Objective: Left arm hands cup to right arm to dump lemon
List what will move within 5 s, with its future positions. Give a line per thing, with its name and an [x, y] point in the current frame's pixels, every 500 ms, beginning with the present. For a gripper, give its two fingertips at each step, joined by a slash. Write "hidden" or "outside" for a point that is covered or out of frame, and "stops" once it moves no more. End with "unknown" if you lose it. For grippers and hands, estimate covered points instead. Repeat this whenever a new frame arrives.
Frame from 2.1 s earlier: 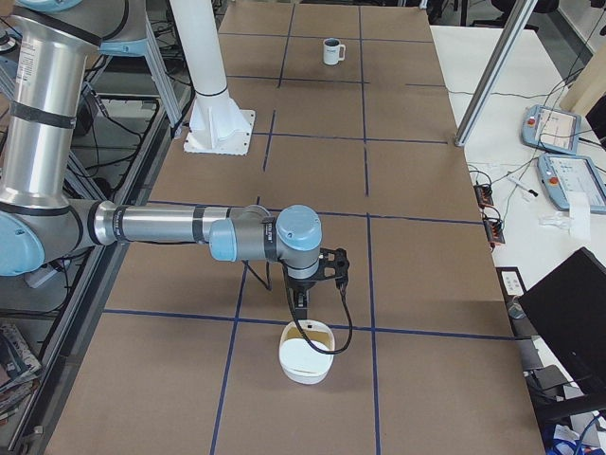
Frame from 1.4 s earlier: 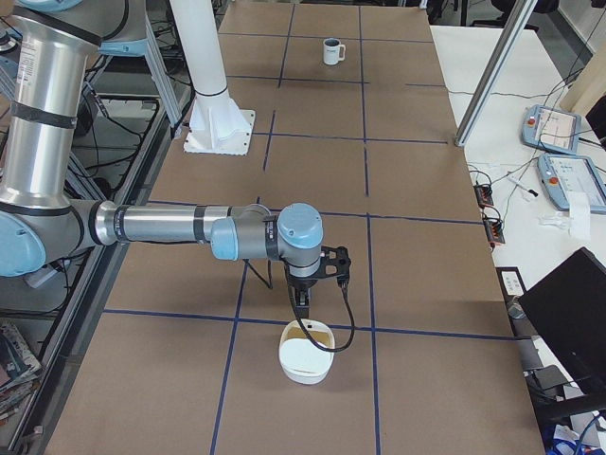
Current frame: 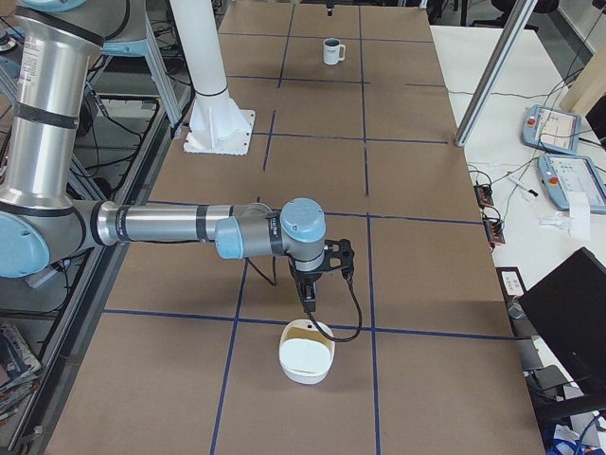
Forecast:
white mug: [332, 52] [332, 52] [332, 52] [332, 52] [332, 52] [332, 50] [334, 49] [340, 53] [346, 57] [352, 64] [353, 76]
robot's left gripper: [330, 17]/[329, 24] [339, 31]/[339, 39] [337, 36]/[336, 43] [331, 41]/[330, 49] [330, 45]/[329, 50] [329, 47]/[329, 47] [330, 42]/[330, 42] [335, 39]/[335, 39] [341, 47]/[342, 47] [343, 59]/[343, 60] [348, 70]/[348, 70]
robot's right gripper: [308, 274]/[310, 306] [307, 274]/[310, 306] [307, 274]/[310, 306] [307, 274]/[310, 306] [307, 275]/[310, 306] [307, 275]/[310, 306] [314, 266]/[320, 297] [339, 222]/[357, 244] [349, 174]/[370, 191] [345, 133]/[365, 144] [329, 102]/[347, 111]

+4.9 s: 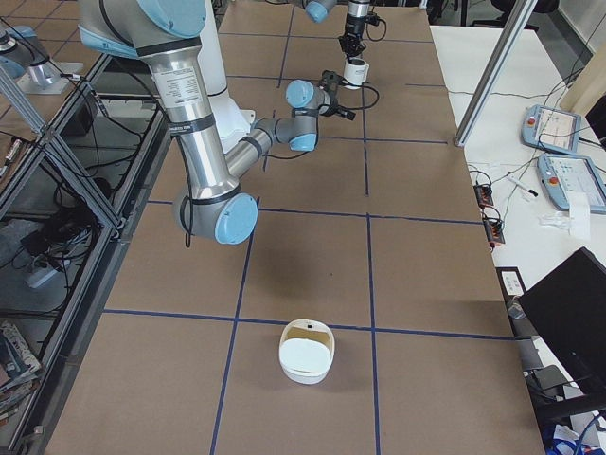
white mug: [355, 74] [348, 81] [341, 88] [336, 92] [333, 93] [332, 93] [330, 93] [328, 94] [330, 99] [342, 113] [353, 127]
robot's left gripper: [347, 67]/[347, 68] [345, 76]/[345, 76] [334, 84]/[334, 84] [327, 88]/[327, 88] [323, 89]/[324, 89] [322, 89]/[323, 89] [321, 88]/[322, 88] [322, 85]/[326, 87] [325, 68]/[340, 73] [328, 67]/[335, 74] [340, 57]/[339, 66]
robot's right gripper: [334, 109]/[353, 118] [322, 96]/[339, 106] [321, 95]/[338, 105] [321, 95]/[338, 105] [321, 95]/[338, 105] [322, 95]/[338, 105] [323, 95]/[339, 105] [319, 98]/[334, 107] [319, 100]/[334, 108] [326, 109]/[339, 119] [347, 134]/[358, 147]

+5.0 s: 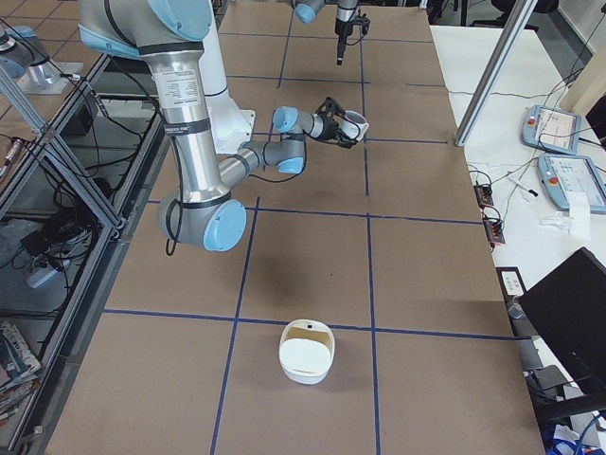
white mug: [353, 127] [349, 160] [345, 193] [329, 226] [314, 259] [302, 287] [306, 283] [306, 284] [301, 293] stops
robot's right gripper: [347, 134]/[358, 147] [354, 166]/[365, 182] [336, 194]/[347, 213] [318, 238]/[326, 263] [300, 263]/[304, 292] [303, 263]/[302, 289] [312, 259]/[307, 276] [318, 267]/[312, 273] [309, 282]/[304, 279] stops

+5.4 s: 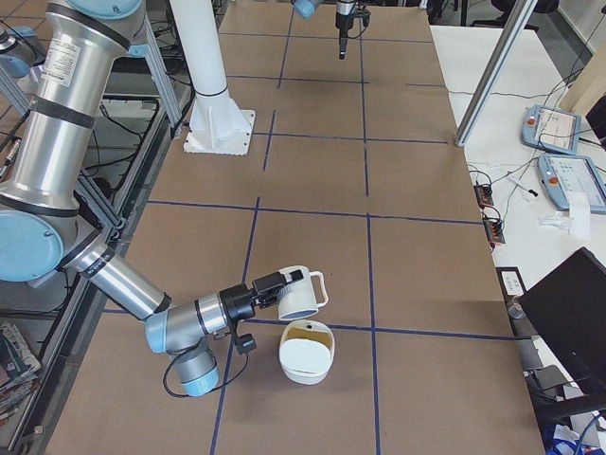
white mug: [298, 293] [307, 285] [315, 277] [334, 255] [366, 215] [392, 176] [381, 147] [370, 119] [364, 111] [360, 106] [355, 101]
robot's left gripper: [341, 52]/[341, 62] [341, 52]/[341, 62] [341, 52]/[341, 62] [340, 53]/[340, 63] [339, 57]/[338, 66] [340, 59]/[340, 68] [340, 62]/[343, 71] [344, 65]/[350, 74] [347, 67]/[355, 75] [350, 71]/[359, 80] [349, 77]/[357, 85]
robot's right gripper: [304, 274]/[302, 284] [303, 268]/[305, 295] [319, 254]/[324, 285] [337, 237]/[351, 262] [364, 208]/[383, 224] [380, 172]/[400, 184] [372, 146]/[387, 155] [361, 118]/[374, 126] [351, 111]/[364, 119] [348, 107]/[360, 115] [347, 105]/[360, 113]

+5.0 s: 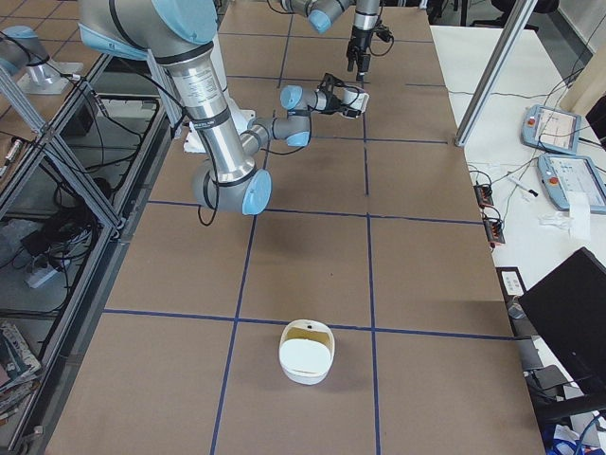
white mug: [355, 101] [355, 101] [355, 100] [355, 100] [355, 100] [359, 99] [369, 97] [384, 90] [376, 64] [361, 39] [348, 34]
robot's left gripper: [349, 77]/[357, 85] [347, 82]/[353, 90] [348, 87]/[353, 92] [347, 89]/[351, 93] [348, 92]/[348, 92] [348, 92]/[348, 93] [356, 93]/[357, 94] [381, 79]/[382, 79] [382, 53]/[382, 54] [358, 31]/[358, 32] [334, 21]/[334, 21]
robot's right gripper: [347, 105]/[360, 113] [347, 104]/[360, 112] [347, 103]/[360, 110] [347, 102]/[360, 110] [346, 102]/[360, 110] [346, 101]/[360, 110] [345, 103]/[359, 111] [344, 103]/[358, 112] [346, 102]/[360, 112] [363, 126]/[375, 137] [380, 145]/[392, 159]

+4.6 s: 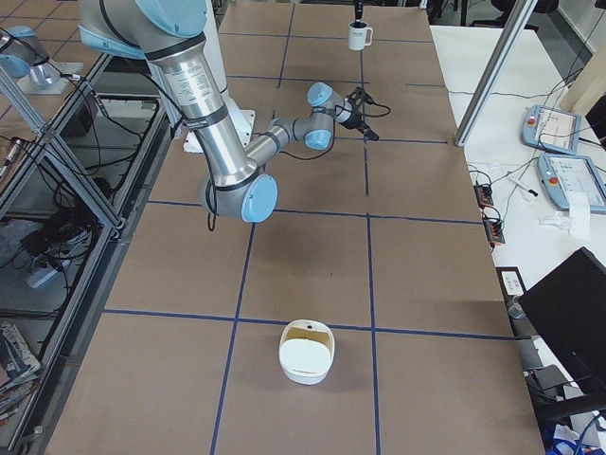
white mug: [359, 36] [346, 34] [333, 31] [329, 37] [328, 46] stops
robot's left gripper: [353, 30]/[353, 30] [333, 20]/[333, 20] [328, 21]/[328, 21] [324, 38]/[324, 38] [327, 44]/[327, 45] [327, 45]/[327, 46] [331, 35]/[330, 41] [335, 5]/[331, 13] outside stops
robot's right gripper: [366, 129]/[378, 140] [380, 149]/[393, 164] [380, 177]/[393, 197] [370, 201]/[381, 226] [361, 211]/[371, 238] [353, 219]/[362, 247] [342, 234]/[351, 263] [325, 256]/[335, 286] [299, 281]/[305, 313] [290, 286]/[293, 319] [289, 287]/[291, 321]

